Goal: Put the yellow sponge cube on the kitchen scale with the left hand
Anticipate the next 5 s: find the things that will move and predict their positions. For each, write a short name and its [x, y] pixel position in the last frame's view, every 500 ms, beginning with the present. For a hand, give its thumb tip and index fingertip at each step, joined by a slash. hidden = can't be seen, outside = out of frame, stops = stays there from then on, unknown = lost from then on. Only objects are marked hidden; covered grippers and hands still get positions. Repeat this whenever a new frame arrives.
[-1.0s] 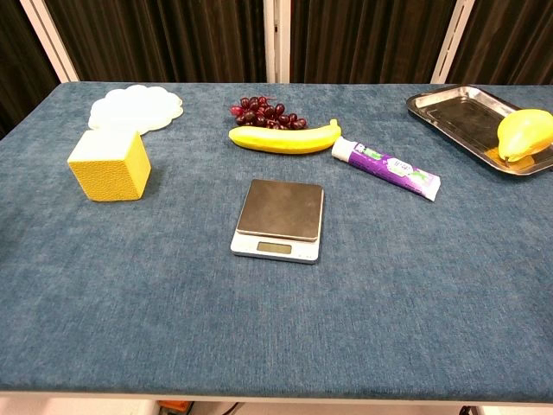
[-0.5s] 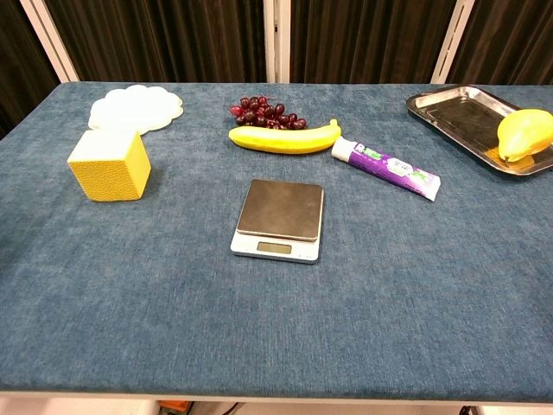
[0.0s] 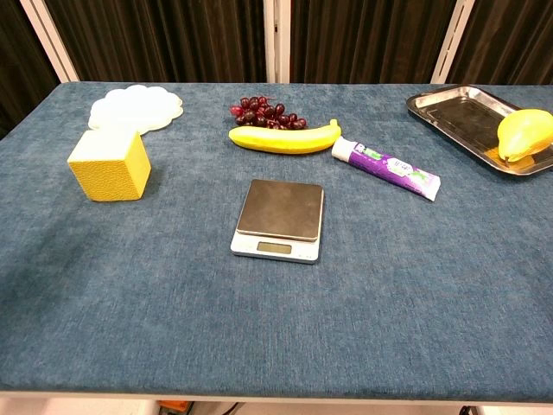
white and black robot hand: outside [105, 263]/[165, 169] [164, 250]/[221, 188] [189, 258]/[246, 202] [202, 259]/[256, 206] [205, 262]/[257, 210] [208, 266]/[260, 214] [194, 224]/[238, 152] [134, 164]/[170, 71] [104, 176]/[129, 96] [116, 188]/[142, 128]

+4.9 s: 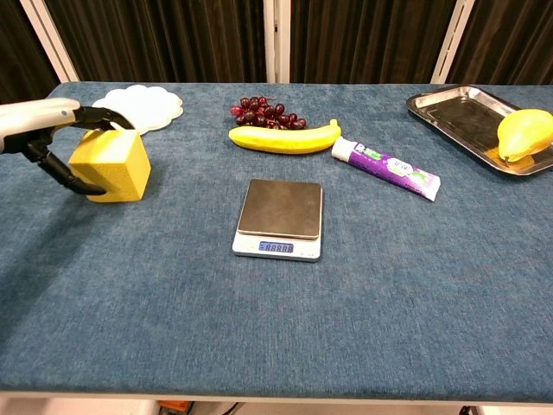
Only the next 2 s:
yellow sponge cube: [111, 166] [160, 158] [252, 175] [271, 182] [285, 189]
white and black robot hand: [105, 191]/[134, 131] [157, 176]/[173, 116] [255, 195]/[271, 131] [276, 201]/[289, 138] [279, 204]/[304, 113]

